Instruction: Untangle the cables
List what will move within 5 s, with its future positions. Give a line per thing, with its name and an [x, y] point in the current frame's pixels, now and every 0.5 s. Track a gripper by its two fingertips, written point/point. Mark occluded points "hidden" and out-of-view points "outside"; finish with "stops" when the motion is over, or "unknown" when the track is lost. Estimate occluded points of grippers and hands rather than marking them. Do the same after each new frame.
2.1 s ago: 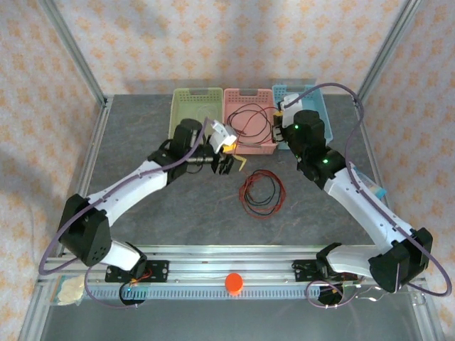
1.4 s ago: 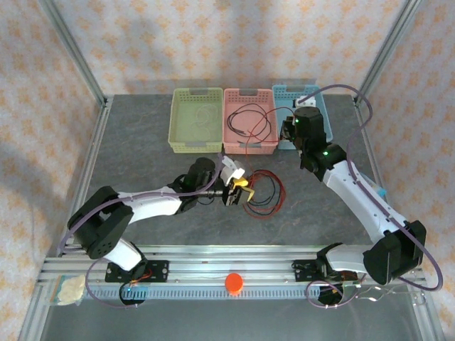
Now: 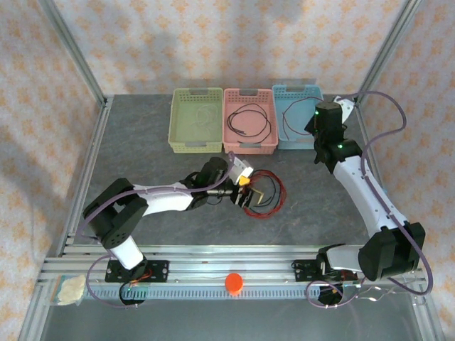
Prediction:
red cable: [301, 116] [306, 111] [303, 104] [298, 109] [298, 115] stops
robot's left gripper: [250, 182]/[262, 195] [246, 146]/[266, 156] [236, 122]/[258, 124] [239, 121]/[260, 122] [249, 133]/[270, 138] [249, 143]/[271, 149] [237, 163]/[258, 168] [232, 186]/[250, 189] [240, 192]/[257, 196] [245, 194]/[260, 199] [246, 193]/[261, 198]
robot's right gripper: [325, 119]/[325, 119] [331, 118]/[331, 118] [328, 102]/[328, 102] [309, 108]/[310, 109] [304, 113]/[314, 117] [304, 108]/[314, 114] [281, 141]/[290, 144] [270, 182]/[278, 184] [285, 194]/[290, 195] stops

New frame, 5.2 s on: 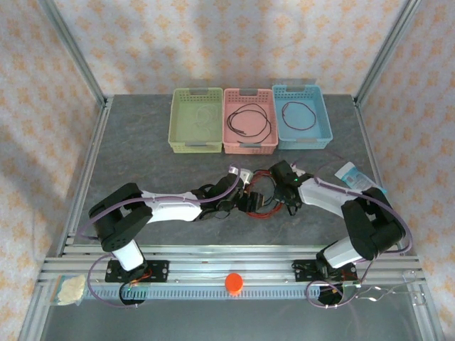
red cable: [262, 193] [262, 193] [264, 190] [267, 187] [267, 185] [267, 185] [267, 183] [267, 184] [268, 181] [271, 168] [273, 155]
robot's left gripper: [246, 193]/[261, 198] [246, 192]/[261, 197] [239, 173]/[258, 177] [244, 157]/[264, 165] [252, 170]/[266, 177] [267, 187]/[275, 194] [270, 191]/[271, 191] [270, 191]/[271, 191] [260, 182]/[268, 186] [240, 161]/[261, 166] [240, 166]/[260, 172]
robot's right gripper: [285, 196]/[288, 197] [286, 196]/[287, 196] [291, 183]/[291, 183] [288, 174]/[288, 174] [283, 166]/[283, 166] [281, 166]/[281, 166] [279, 163]/[288, 167] [275, 167]/[283, 173] [280, 170]/[280, 170] [281, 166]/[281, 166] [281, 146]/[281, 146]

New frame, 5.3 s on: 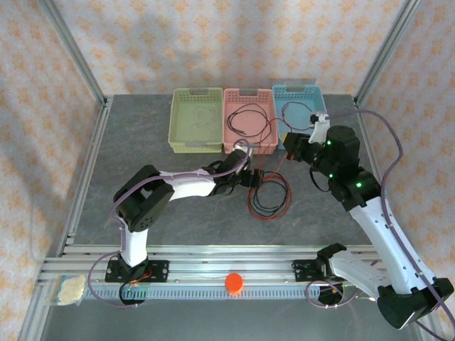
red cable: [275, 147] [286, 130] [297, 113] [296, 104] [291, 104] [293, 112] [295, 117] [295, 119] stops
robot's left gripper: [239, 168]/[260, 173] [231, 173]/[252, 178] [242, 142]/[264, 147] [250, 125]/[272, 128] [254, 126]/[276, 130] [259, 130]/[280, 135] [259, 133]/[280, 137] [245, 152]/[266, 158] [237, 177]/[257, 181] [243, 184]/[258, 188] [250, 188]/[265, 193]
robot's right gripper: [285, 135]/[285, 135] [303, 123]/[304, 123] [306, 101]/[306, 101] [309, 83]/[309, 83] [296, 85]/[296, 85] [305, 102]/[308, 103] [306, 105]/[321, 112] [303, 116]/[318, 122] [285, 161]/[297, 165] [289, 189]/[293, 191] [292, 195]/[293, 196]

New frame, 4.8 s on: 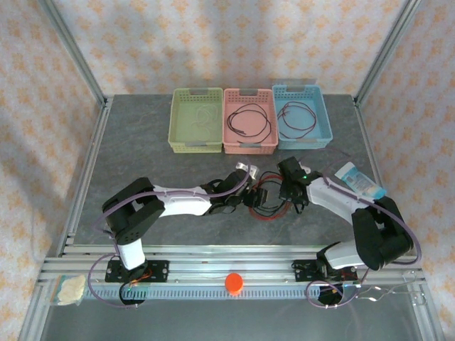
red cable: [269, 197] [269, 197] [269, 197] [270, 196] [270, 194] [270, 190] [270, 186] [271, 183] [271, 172] [264, 168] [260, 168]
robot's left gripper: [250, 188]/[264, 192] [250, 188]/[265, 193] [250, 188]/[265, 193] [248, 183]/[263, 188] [244, 172]/[261, 177] [247, 159]/[264, 163] [253, 158]/[269, 164] [264, 157]/[269, 160] [265, 142]/[265, 143] [253, 144]/[254, 144] [253, 138]/[253, 138]
robot's right gripper: [291, 194]/[293, 195] [292, 197]/[294, 198] [290, 199]/[293, 200] [292, 200]/[292, 200] [294, 190]/[294, 190] [286, 176]/[286, 176] [284, 173]/[284, 173] [286, 172]/[286, 172] [282, 161]/[298, 162] [283, 145]/[300, 143] [269, 150]/[283, 144]

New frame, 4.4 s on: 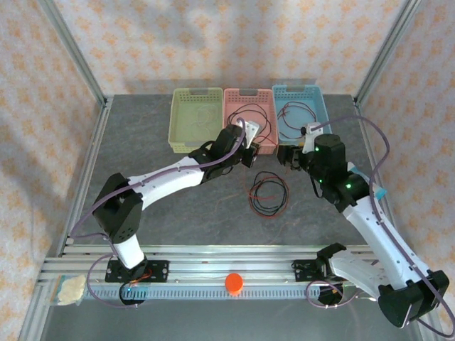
red cable: [265, 168] [261, 168] [257, 168] [259, 160] [281, 134] [294, 105] [307, 82] [310, 87] [302, 107] [297, 119] [297, 120]
robot's left gripper: [256, 144]/[256, 144] [252, 138]/[253, 138] [255, 141]/[255, 141] [251, 136]/[259, 142] [227, 115]/[248, 121] [228, 109]/[248, 112] [241, 99]/[261, 101] [249, 104]/[268, 107] [259, 114]/[278, 118] [263, 124]/[281, 128] [253, 142]/[271, 146]
robot's right gripper: [282, 147]/[299, 145] [272, 146]/[287, 140] [269, 151]/[275, 148] [275, 146]/[275, 146] [290, 127]/[291, 127] [303, 94]/[303, 94] [318, 73]/[319, 73] [315, 75]/[315, 75] [301, 97]/[301, 97] [295, 107]/[300, 109] [299, 115]/[305, 117]

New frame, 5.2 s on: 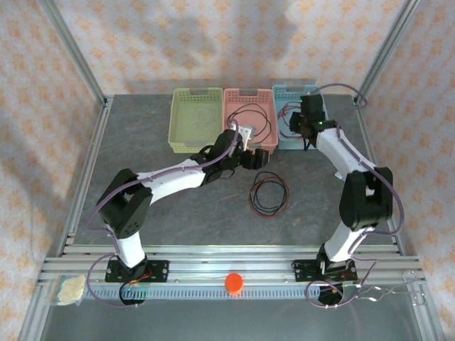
red cable: [269, 197] [269, 197] [269, 197] [269, 197] [269, 197] [269, 197] [269, 197] [270, 196] [272, 195] [274, 194] [278, 188]
black cable: [269, 193] [269, 193] [269, 193] [269, 193] [269, 193] [269, 193] [271, 186] [275, 177] [282, 168] [289, 159] [292, 154]
robot's left gripper: [248, 148]/[267, 153] [246, 178]/[264, 184] [245, 186]/[260, 189] [246, 187]/[260, 188] [246, 187]/[260, 188] [239, 182]/[253, 183] [234, 166]/[249, 168] [233, 153]/[248, 154] [229, 144]/[243, 145] [238, 148]/[251, 153] [259, 180]/[270, 188]
robot's right gripper: [297, 121]/[302, 123] [292, 167]/[297, 168] [285, 186]/[289, 187] [284, 190]/[286, 191] [282, 191]/[285, 192] [283, 191]/[283, 191] [287, 174]/[287, 174] [296, 154]/[296, 154] [310, 140]/[310, 140] [323, 122]/[323, 122] [330, 110]/[330, 110]

